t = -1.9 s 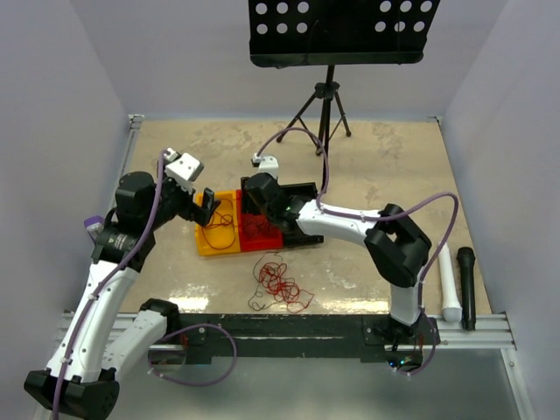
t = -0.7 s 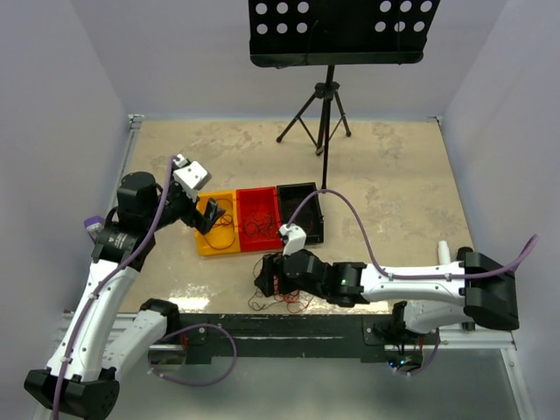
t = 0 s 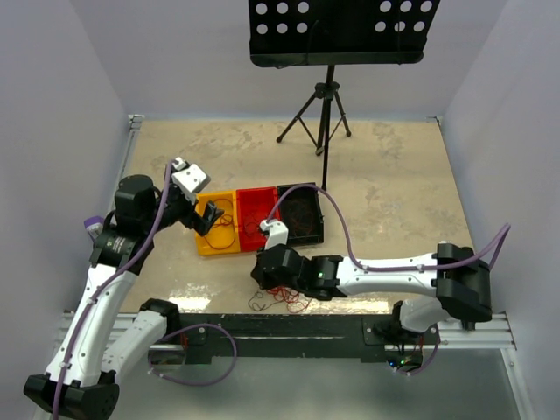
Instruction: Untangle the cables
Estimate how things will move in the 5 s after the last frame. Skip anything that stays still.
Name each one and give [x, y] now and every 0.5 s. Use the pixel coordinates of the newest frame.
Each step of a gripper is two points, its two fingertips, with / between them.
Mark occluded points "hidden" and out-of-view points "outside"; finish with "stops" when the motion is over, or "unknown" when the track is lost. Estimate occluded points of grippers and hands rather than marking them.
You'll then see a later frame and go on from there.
thin black cable: [266, 285] [266, 285] [266, 285] [266, 285] [266, 285] [265, 278] [263, 258] [257, 235] [249, 206] [248, 190] [251, 174]
thin red cable: [279, 283] [279, 283] [279, 283] [279, 283] [279, 283] [277, 283] [273, 283] [261, 279] [252, 242] [264, 238] [265, 237]
thin red cable: [286, 291] [286, 291] [286, 291] [286, 291] [286, 291] [286, 291] [284, 291] [270, 285] [253, 252] [270, 253] [272, 253]
robot's left gripper: [198, 186]/[223, 210] [198, 188]/[223, 213] [198, 188]/[223, 213] [199, 189]/[223, 213] [198, 188]/[223, 212] [197, 190]/[222, 214] [198, 190]/[223, 214] [215, 202]/[233, 232] [233, 222]/[239, 257] [248, 238]/[248, 244] [248, 236]/[248, 236]
robot's right gripper: [253, 273]/[253, 273] [241, 274]/[259, 267] [243, 291]/[262, 283] [243, 278]/[260, 271] [253, 286]/[272, 278] [258, 284]/[258, 284] [252, 245]/[252, 245] [249, 200]/[249, 200] [251, 167]/[251, 167] [254, 157]/[254, 157] [257, 146]/[257, 146]

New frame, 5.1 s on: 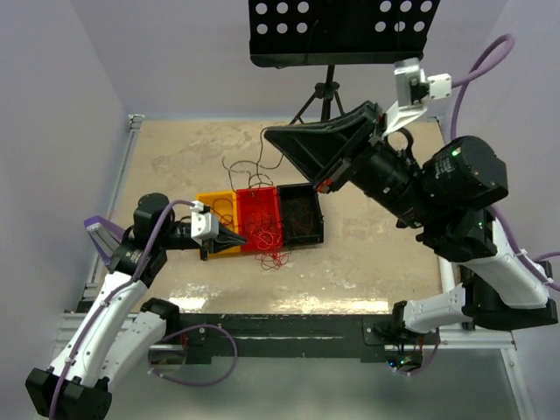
thin black cable: [252, 169] [338, 116] [411, 103] [354, 113] [296, 182] [287, 187] [293, 196] [297, 201] [350, 208] [375, 220] [352, 221]
thin red cable: [264, 237] [256, 247] [244, 266] [241, 260] [242, 253] [241, 266] [238, 269] [240, 262] [230, 236] [226, 216] [227, 207]
thin red cable: [271, 253] [262, 258] [249, 268] [245, 266] [247, 260] [246, 274] [243, 278] [247, 273] [240, 254] [239, 235] [242, 223]
robot's left gripper: [246, 241]/[246, 241] [233, 252]/[233, 252] [218, 268]/[218, 268] [223, 241]/[223, 241] [221, 236]/[221, 236] [219, 248]/[219, 248] [218, 246]/[218, 246] [215, 236]/[215, 236] [201, 210]/[201, 210] [194, 189]/[194, 189] [197, 182]/[197, 182]
robot's right gripper: [270, 127]/[270, 127] [403, 41]/[403, 41] [544, 16]/[544, 16] [358, 69]/[358, 69] [232, 152]/[232, 152] [233, 168]/[233, 168] [244, 189]/[244, 189] [245, 202]/[263, 197] [263, 189]/[288, 179] [278, 224]/[295, 205] [239, 251]/[256, 224]

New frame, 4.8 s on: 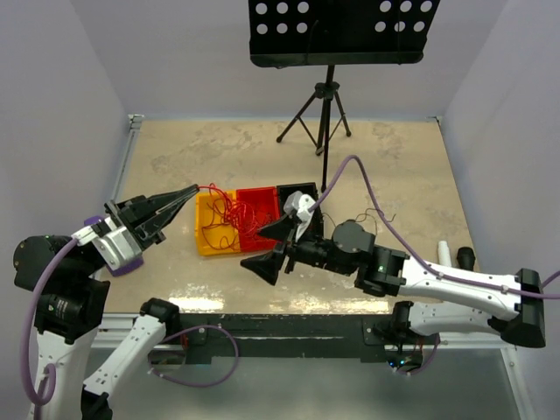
thin black cable: [354, 222] [348, 219] [351, 233] [354, 246] [365, 246] [372, 242] [369, 237] [350, 229] [321, 208] [310, 204] [299, 207]
thin red cable: [227, 207] [225, 207] [210, 179] [195, 152] [213, 166] [223, 182] [223, 202] [222, 217] [217, 223] [217, 226] [217, 228]
thin red cable: [242, 223] [241, 222] [251, 249] [261, 277] [270, 273] [280, 263] [273, 257] [254, 245] [216, 215] [210, 209] [207, 217]
robot's left gripper: [197, 183]/[197, 183] [197, 183]/[197, 183] [194, 181]/[194, 181] [145, 130]/[145, 130] [171, 138]/[171, 138] [206, 174]/[206, 174] [207, 207]/[207, 207] [190, 190]/[217, 210] [153, 137]/[189, 151] [156, 144]/[189, 157] [161, 147]/[193, 163]
robot's right gripper: [242, 259]/[256, 231] [232, 229]/[250, 208] [236, 229]/[236, 229] [265, 265]/[265, 265] [274, 270]/[274, 270] [287, 250]/[287, 250] [288, 243]/[288, 243] [261, 240]/[261, 240] [220, 210]/[220, 210] stops

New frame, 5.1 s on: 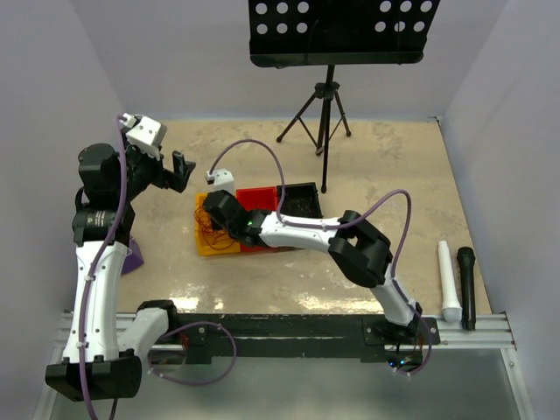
thin black cable: [296, 208] [310, 195] [331, 173] [334, 168] [327, 165] [325, 165] [331, 171] [332, 173] [333, 173] [323, 169] [279, 180]
thin red cable: [207, 222] [219, 231] [219, 231] [219, 231] [219, 231] [219, 231] hidden hidden hidden hidden hidden
robot's left gripper: [161, 147]/[193, 163] [157, 145]/[191, 160] [162, 143]/[194, 163] [209, 206]/[219, 238] [262, 217]/[259, 252] [304, 186]/[307, 223] [317, 179]/[331, 211] [329, 180]/[340, 209] [343, 196]/[344, 197] [298, 183]/[299, 183] [276, 203]/[276, 203]
robot's right gripper: [214, 211]/[215, 211] [193, 206]/[219, 196] [213, 182]/[229, 175] [204, 159]/[215, 155] [179, 150]/[193, 149] [182, 144]/[195, 145] [194, 139]/[199, 142] [196, 137]/[197, 141] [200, 137]/[197, 140] [206, 127]/[209, 131] [250, 58]/[253, 58]

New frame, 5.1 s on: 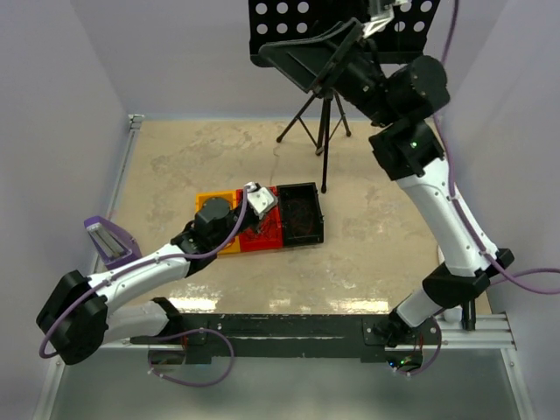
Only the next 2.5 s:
thin black cable: [272, 182] [257, 187] [239, 187] [263, 206] [266, 217] [264, 224]
robot's left gripper: [275, 202]/[275, 202] [262, 198]/[262, 198] [251, 197]/[251, 197] [271, 212]/[271, 212] [258, 213]/[262, 217] [250, 173]/[274, 195]
robot's right gripper: [260, 50]/[264, 47] [273, 128]/[297, 129] [290, 164]/[316, 166] [291, 175]/[317, 176] [296, 171]/[322, 173] [300, 170]/[328, 172]

